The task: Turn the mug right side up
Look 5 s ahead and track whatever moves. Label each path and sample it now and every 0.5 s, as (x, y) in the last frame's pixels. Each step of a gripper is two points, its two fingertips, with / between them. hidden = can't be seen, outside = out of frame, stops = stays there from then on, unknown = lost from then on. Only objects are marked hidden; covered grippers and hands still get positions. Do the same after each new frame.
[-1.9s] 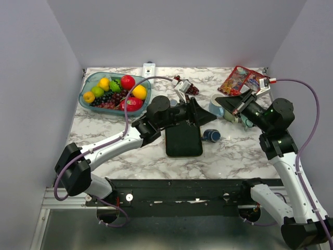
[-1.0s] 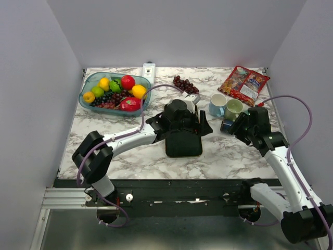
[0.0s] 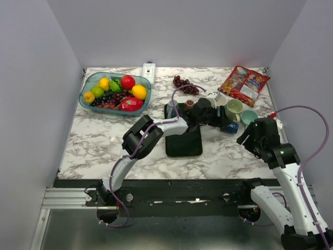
dark blue mug: (229, 127) (229, 126) (220, 130) (209, 133) (202, 139) (200, 141) (202, 143) (200, 140) (207, 134) (212, 133) (213, 133)
robot's left gripper: (221, 120)/(230, 122) (227, 127)/(230, 127) (222, 132)/(222, 132) (207, 138)/(207, 138) (195, 147)/(195, 147) (196, 147)/(196, 147) (196, 150)/(196, 150) (197, 134)/(198, 153) (180, 103)/(194, 110) (190, 115)/(202, 112) (198, 123)/(205, 120)
robot's right gripper: (239, 139)/(251, 147) (242, 141)/(254, 149) (242, 139)/(254, 147) (220, 123)/(231, 126) (207, 121)/(209, 114) (203, 132)/(199, 123) (201, 129)/(200, 128) (203, 126)/(203, 126) (216, 119)/(216, 119) (221, 121)/(221, 121) (221, 121)/(221, 121)

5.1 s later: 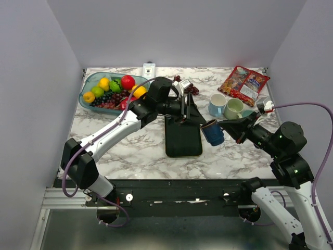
dark blue mug: (213, 133) (211, 128) (210, 121) (209, 127) (208, 124) stops
robot's left gripper: (201, 125)/(206, 122) (210, 126)/(210, 126) (207, 114)/(207, 114) (208, 121)/(208, 121) (209, 117)/(209, 117) (203, 107)/(208, 116) (182, 89)/(193, 100) (166, 106)/(173, 109) (168, 108)/(174, 109) (170, 108)/(171, 108) (168, 105)/(169, 106)
robot's right gripper: (221, 121)/(221, 121) (219, 121)/(220, 120) (225, 119)/(239, 121) (232, 126)/(246, 133) (232, 129)/(246, 137) (230, 129)/(244, 136) (226, 125)/(241, 133) (221, 124)/(236, 132) stops

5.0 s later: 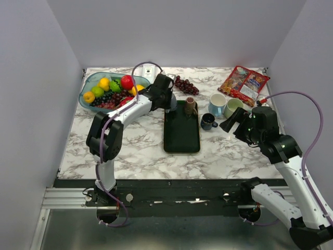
grey-blue patterned mug: (171, 103) (184, 82) (190, 71) (200, 71) (210, 75) (229, 88) (232, 130) hidden hidden (226, 126) (226, 126)
robot's left gripper: (168, 105)/(169, 106) (179, 85)/(180, 85) (186, 78)/(187, 78) (197, 81)/(198, 81) (200, 82)/(201, 82) (186, 88)/(199, 92) (179, 100)/(194, 103) (176, 101)/(192, 103) (173, 101)/(189, 102) (174, 107)/(190, 104) (186, 112)/(200, 107)
robot's right gripper: (221, 124)/(236, 132) (203, 113)/(212, 118) (203, 88)/(205, 87) (199, 85)/(200, 84) (204, 85)/(204, 85) (227, 99)/(227, 99) (233, 139)/(233, 139) (230, 134)/(230, 134) (222, 131)/(231, 132) (223, 123)/(239, 128) (229, 132)/(244, 138)

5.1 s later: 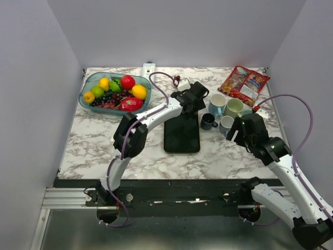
brown striped mug: hidden hidden hidden hidden hidden hidden hidden hidden (192, 89) (205, 73) (206, 72)
robot's left gripper: (186, 112)/(199, 106) (186, 114)/(194, 110) (179, 119)/(184, 117) (178, 110)/(188, 111) (180, 110)/(186, 111) (180, 112)/(185, 113) (181, 111)/(184, 112) (183, 111)/(183, 111) (189, 92)/(190, 92) (203, 83)/(203, 83) (204, 80)/(204, 80)
robot's right gripper: (229, 133)/(245, 139) (231, 135)/(246, 141) (230, 138)/(246, 143) (229, 138)/(245, 144) (229, 138)/(244, 144) (229, 138)/(244, 143) (228, 138)/(244, 143) (228, 138)/(244, 143) (215, 128)/(228, 131) (207, 103)/(214, 100) (205, 90)/(208, 89)

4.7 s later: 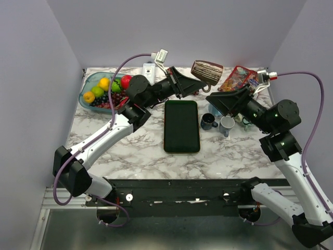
brown striped mug: (207, 73) (205, 71) (204, 69) (203, 69) (208, 72) (226, 87) (248, 105) hidden hidden (240, 135) (240, 135)
robot's left gripper: (205, 82)/(205, 82) (204, 80)/(204, 80) (204, 80)/(204, 80) (205, 80)/(205, 80) (205, 81)/(206, 81) (199, 94)/(206, 93) (193, 96)/(202, 95) (192, 100)/(200, 99) (186, 103)/(196, 103) (172, 102)/(186, 102) (129, 102)/(149, 101)
robot's right gripper: (207, 96)/(211, 93) (208, 87)/(210, 85) (206, 83)/(207, 83) (204, 83)/(204, 83) (207, 84)/(207, 84) (222, 95)/(222, 95) (247, 127)/(247, 127) (242, 142)/(242, 142) (236, 141)/(239, 143) (234, 129)/(250, 139) (256, 118)/(273, 130)

